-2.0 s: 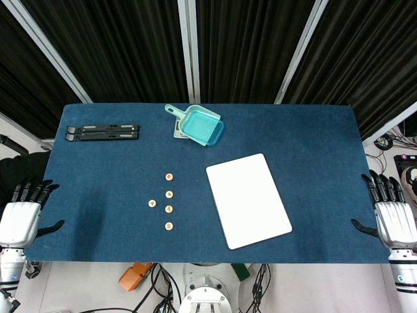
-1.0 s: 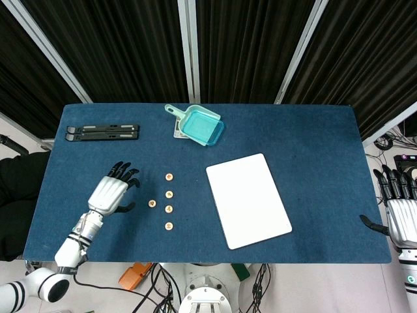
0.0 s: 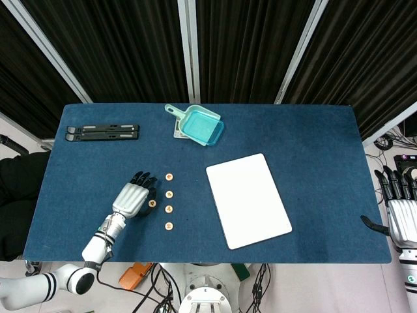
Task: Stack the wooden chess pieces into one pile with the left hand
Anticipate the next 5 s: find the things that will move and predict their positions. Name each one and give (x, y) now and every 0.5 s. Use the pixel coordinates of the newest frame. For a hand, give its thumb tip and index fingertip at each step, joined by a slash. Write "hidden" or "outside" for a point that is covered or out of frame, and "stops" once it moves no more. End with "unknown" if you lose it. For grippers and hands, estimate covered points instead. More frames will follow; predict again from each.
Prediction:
round wooden chess piece: (152, 203) (152, 203) (155, 198) (167, 192) stops
left hand: (150, 208)/(154, 198) (150, 207)/(154, 198) (153, 203)/(156, 193) (165, 197)/(169, 187) (166, 198)/(170, 189) (166, 198)/(170, 189) (166, 196)/(169, 185) (166, 187)/(169, 173) (165, 182)/(167, 167) (167, 182)/(169, 171) (167, 181)/(169, 171)
right hand: (362, 217)/(375, 171) (363, 217)/(377, 171) (362, 217)/(377, 171) (366, 218)/(381, 173) (367, 219)/(383, 173) (367, 218)/(384, 173) (367, 218)/(384, 173) (368, 218)/(385, 173) (368, 218)/(385, 172) stops

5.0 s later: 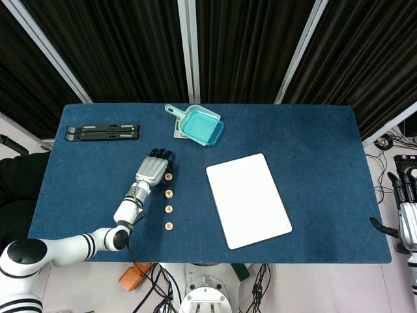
round wooden chess piece: (168, 177) (167, 173) (173, 192) (170, 192) (169, 193) (169, 193) (169, 193) (169, 193) hidden hidden hidden
left hand: (167, 181)/(169, 171) (165, 178)/(169, 168) (170, 196)/(175, 186) (168, 197)/(172, 187) (167, 197)/(171, 188) (166, 198)/(171, 188) (166, 200)/(172, 187) (167, 207)/(175, 191) (166, 213)/(174, 201) (166, 214)/(172, 204) (166, 213)/(172, 204)

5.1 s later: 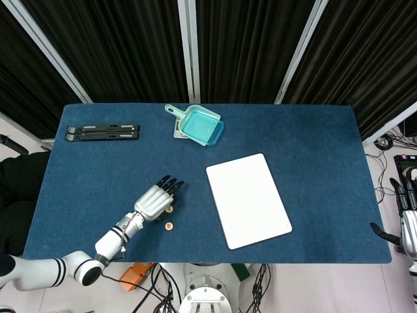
round wooden chess piece: (169, 209) (171, 203) (168, 192) stops
left hand: (166, 213)/(172, 204) (169, 207)/(174, 198) (166, 197)/(171, 188) (165, 196)/(170, 187) (164, 196)/(170, 187) (165, 197)/(170, 186) (160, 209)/(167, 193) (158, 228)/(167, 211) (162, 232)/(169, 219) (165, 231)/(172, 221) (166, 230)/(172, 221)

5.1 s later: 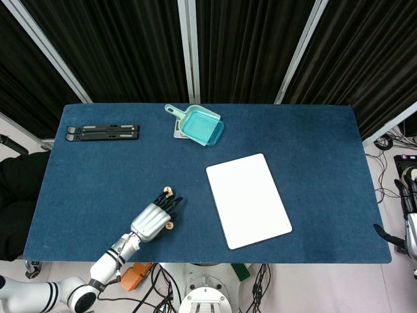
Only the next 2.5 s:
round wooden chess piece: (169, 226) (170, 208) (171, 189) (168, 188) stops
left hand: (166, 230)/(172, 221) (167, 212)/(173, 203) (167, 193)/(172, 184) (164, 193)/(169, 183) (163, 195)/(168, 184) (161, 197)/(169, 179)

